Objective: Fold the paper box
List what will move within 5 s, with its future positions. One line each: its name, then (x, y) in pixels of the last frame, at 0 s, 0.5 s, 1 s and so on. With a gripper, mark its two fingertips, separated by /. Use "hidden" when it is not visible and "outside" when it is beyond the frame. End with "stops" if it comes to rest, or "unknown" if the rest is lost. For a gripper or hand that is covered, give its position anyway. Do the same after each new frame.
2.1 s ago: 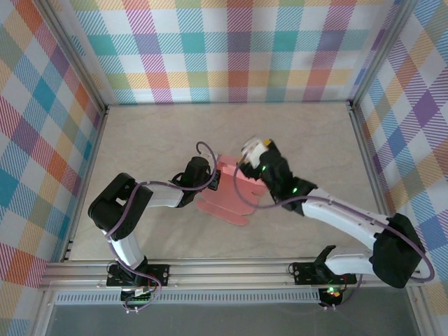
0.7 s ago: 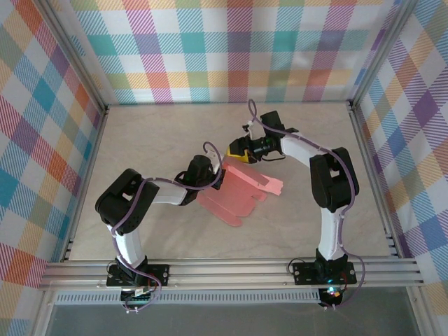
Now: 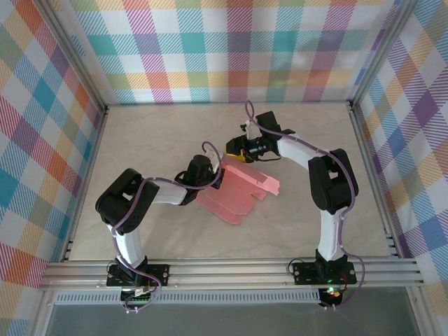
pink paper box: (234, 189) (234, 191) (234, 192) (236, 191) (238, 190) (241, 183) (245, 166) (249, 152) (252, 147) (254, 149) (253, 154)
robot's left gripper: (222, 168)/(223, 169) (222, 169)/(223, 169) (221, 170)/(223, 172) (222, 171)/(223, 171) (224, 170)/(224, 171) (223, 169)/(224, 170) (224, 165)/(225, 165) (229, 161)/(230, 160) (237, 156)/(238, 156) stops
robot's right gripper: (224, 154)/(231, 158) (223, 156)/(230, 160) (223, 160)/(228, 162) (224, 160)/(229, 163) (227, 159)/(234, 164) (252, 138)/(264, 147) (280, 144)/(294, 153) (290, 152)/(298, 163) (278, 145)/(282, 154) (264, 143)/(270, 152) (264, 148)/(268, 153)

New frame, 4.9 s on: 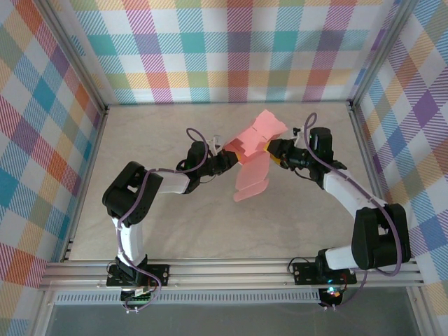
pink paper box: (255, 151) (247, 164) (248, 162) (249, 160) (249, 161) (246, 161) (244, 161) (242, 165) (242, 167) stops
robot's left gripper: (239, 158)/(239, 157) (230, 162)/(231, 162) (230, 160)/(230, 160) (230, 159)/(230, 159) (230, 160)/(231, 160) (228, 159)/(229, 159) (225, 158)/(226, 157) (224, 159)/(224, 159) stops
robot's right gripper: (264, 148)/(268, 153) (266, 151)/(269, 156) (264, 153)/(268, 160) (264, 153)/(265, 156) (264, 155)/(265, 157) (269, 149)/(278, 160) (244, 125)/(259, 128) (238, 135)/(252, 138) (235, 137)/(246, 139) (237, 139)/(240, 140) (237, 139)/(240, 140)

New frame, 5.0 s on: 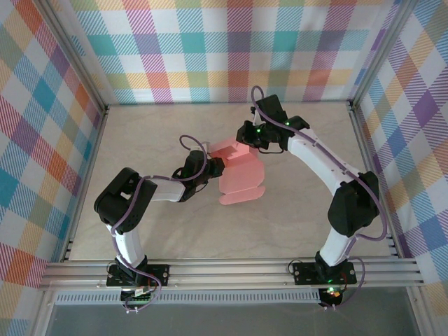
robot's right gripper: (237, 139)/(240, 140) (241, 137)/(250, 139) (284, 124)/(293, 128) (272, 136)/(282, 139) (250, 151)/(269, 140) (240, 150)/(254, 139) (245, 142)/(255, 135) (253, 135)/(271, 127) (272, 130)/(290, 128) (278, 136)/(287, 141) (263, 147)/(269, 148)

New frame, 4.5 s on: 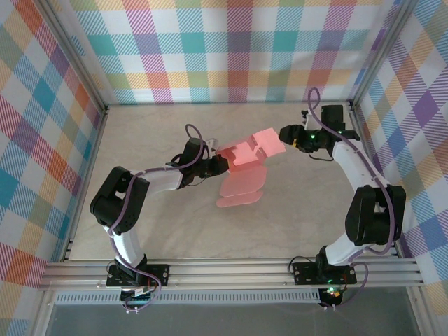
robot's right gripper: (277, 137)/(286, 141) (262, 147)/(268, 148) (253, 154)/(258, 153) (254, 154)/(262, 152) (255, 152)/(261, 150) (257, 153)/(261, 150) (259, 151)/(261, 149) stops

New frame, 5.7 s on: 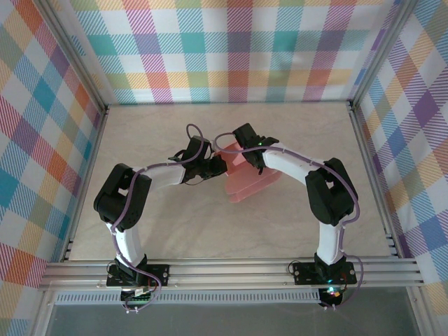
pink paper box: (247, 170) (246, 170) (246, 171) (237, 175) (222, 187) (209, 199) (211, 195) (211, 193) (211, 189) (211, 185) (225, 174)
robot's left gripper: (226, 169)/(227, 169) (227, 167)/(227, 167) (228, 167)/(228, 167) (221, 166)/(222, 166) (201, 177)/(202, 177) (193, 188)/(195, 190) (193, 173)/(209, 181) (147, 151)/(174, 149) (135, 165)/(163, 161) (137, 168)/(164, 164) (143, 166)/(169, 163)
robot's right gripper: (262, 149)/(263, 149) (255, 151)/(270, 143) (249, 150)/(266, 142) (251, 139)/(273, 134) (260, 149)/(281, 147) (259, 153)/(279, 151) (258, 155)/(277, 151) (240, 162)/(257, 155) (216, 178)/(224, 171) (221, 176)/(223, 176) (250, 169)/(250, 169)

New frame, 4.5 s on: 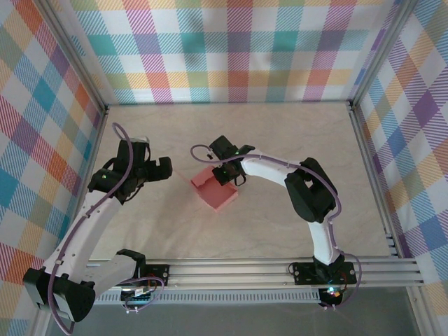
pink paper box: (211, 185) (225, 174) (230, 170) (230, 169) (229, 168) (224, 163) (225, 162) (243, 154) (240, 160) stops
robot's left gripper: (137, 168)/(165, 164) (143, 166)/(170, 163) (149, 169)/(175, 166) (167, 184)/(190, 180) (168, 184)/(191, 181) (169, 187)/(192, 184) (171, 188)/(194, 185) (186, 191)/(208, 190) (203, 181)/(220, 177) (212, 180)/(222, 176) (217, 177)/(224, 174)
robot's right gripper: (222, 176)/(223, 175) (251, 169)/(252, 169) (248, 167)/(264, 168) (248, 143)/(254, 140) (241, 152)/(245, 150) (241, 162)/(243, 161) (248, 166)/(250, 165) (263, 170)/(266, 170) (253, 170)/(264, 168) (261, 166)/(267, 166) (263, 168)/(264, 168)

